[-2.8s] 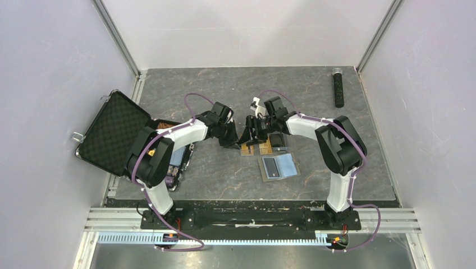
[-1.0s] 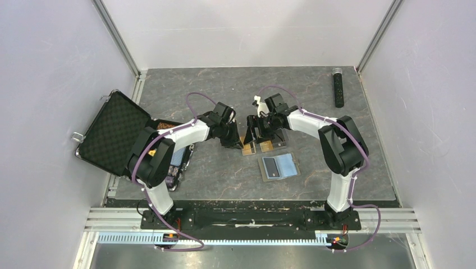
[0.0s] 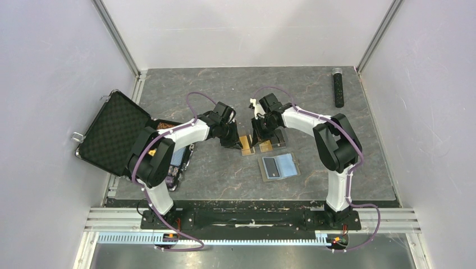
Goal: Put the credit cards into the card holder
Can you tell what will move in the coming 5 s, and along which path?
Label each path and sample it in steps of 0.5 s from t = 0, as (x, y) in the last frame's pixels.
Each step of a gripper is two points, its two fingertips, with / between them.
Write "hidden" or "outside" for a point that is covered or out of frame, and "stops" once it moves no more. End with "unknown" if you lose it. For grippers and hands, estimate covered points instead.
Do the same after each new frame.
robot's right gripper: (253, 145)/(253, 145) (251, 143)/(251, 143) (243, 141)/(245, 141) (244, 143)/(249, 142) (246, 147)/(257, 144) (253, 146)/(253, 146) (253, 147)/(253, 147) (249, 146)/(253, 144) (251, 147)/(253, 146) (253, 146)/(253, 146) (246, 147)/(246, 147)

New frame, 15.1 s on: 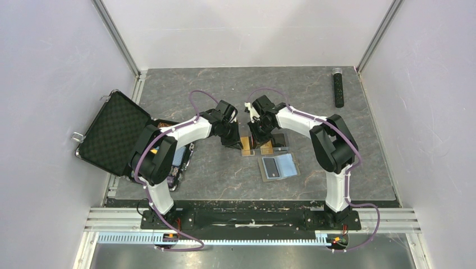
orange credit card with black stripe: (246, 145) (246, 145) (246, 145) (248, 144) (247, 143) (250, 136) (254, 128) (259, 120) (258, 120) (259, 123) (261, 142)
robot's left gripper: (242, 148)/(242, 148) (242, 148)/(242, 148) (242, 148)/(242, 148) (242, 148)/(242, 148) (242, 148)/(242, 148) (236, 146)/(242, 145) (251, 124)/(257, 122) (254, 120)/(257, 119) (255, 121)/(258, 120) (258, 122)/(258, 122) (262, 141)/(262, 141)
robot's right gripper: (254, 148)/(254, 148) (254, 148)/(254, 148) (253, 147)/(253, 147) (243, 144)/(244, 144) (245, 145)/(245, 145) (253, 138)/(253, 138) (260, 126)/(260, 126) (261, 123)/(261, 123) (260, 123)/(260, 123) (259, 128)/(263, 130) (279, 143)/(292, 144)

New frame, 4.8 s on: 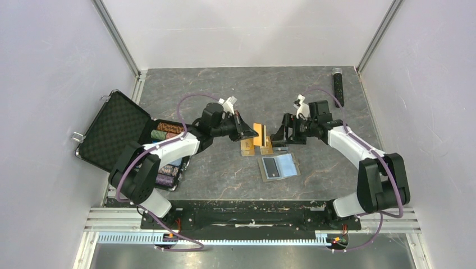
orange credit card with black stripe: (260, 135) (264, 157) (266, 165) (266, 165) (267, 167) (268, 170) (272, 172) stops
clear tray of cards: (264, 143) (282, 148) (290, 149) (287, 149) (269, 143) (248, 132) stops
open card holder with blue sleeves: (279, 166) (281, 170) (282, 172) (282, 172) (280, 176) (280, 176) (279, 176) (278, 177) (277, 177) stops
robot's left gripper: (258, 134)/(258, 134) (267, 160)/(267, 160) (264, 163)/(264, 163) (264, 163)/(264, 163) (265, 165)/(265, 165) (267, 170)/(267, 170) (271, 173)/(271, 173) (275, 170)/(275, 170) (273, 173)/(273, 173) stops
robot's right gripper: (273, 139)/(285, 142) (283, 153)/(296, 153) (289, 152)/(306, 153) (301, 156)/(319, 160) (270, 146)/(284, 150) (275, 144)/(289, 147) (289, 176)/(302, 179) (292, 180)/(300, 181) (293, 181)/(296, 182) stops

